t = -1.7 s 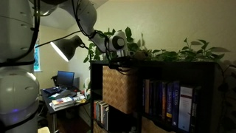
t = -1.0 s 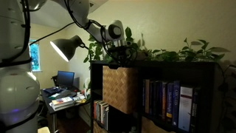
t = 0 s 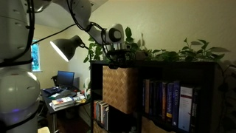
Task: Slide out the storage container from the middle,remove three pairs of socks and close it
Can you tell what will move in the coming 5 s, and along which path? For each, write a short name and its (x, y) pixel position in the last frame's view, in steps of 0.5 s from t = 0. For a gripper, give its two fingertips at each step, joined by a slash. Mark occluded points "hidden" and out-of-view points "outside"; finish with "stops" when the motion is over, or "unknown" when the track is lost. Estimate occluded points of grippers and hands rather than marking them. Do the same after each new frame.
black rolled socks: hidden hidden hidden hidden hidden hidden hidden hidden hidden (121, 59) (124, 53)
gripper: (126, 73)/(120, 73) (127, 78)/(117, 77) (127, 80)/(117, 80) (128, 81)/(118, 81) (127, 83)/(119, 83) (124, 84)/(121, 84) (122, 79)/(122, 79) (123, 70)/(122, 70) (123, 64)/(123, 64) (126, 58)/(125, 58) (129, 51)/(128, 51)

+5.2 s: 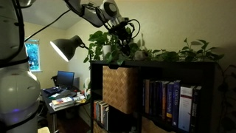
black rolled socks: (126, 51) (127, 51) (130, 54) (132, 56) stops
gripper: (130, 48)/(129, 49) (131, 48)/(131, 49) (134, 53)/(134, 53) (137, 55)/(137, 56) (139, 54)/(135, 56) (137, 49)/(129, 53) (132, 47)/(123, 51) (123, 51)/(117, 53) (111, 57)/(111, 57) (108, 67)/(107, 67) (110, 73)/(109, 73)

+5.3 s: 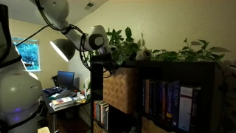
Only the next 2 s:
woven storage basket: (121, 89) (123, 89) (125, 88) stops
gripper: (112, 74)/(112, 74) (115, 74)/(115, 74) (120, 74)/(119, 74) (117, 75)/(115, 75) (113, 73)/(106, 73)

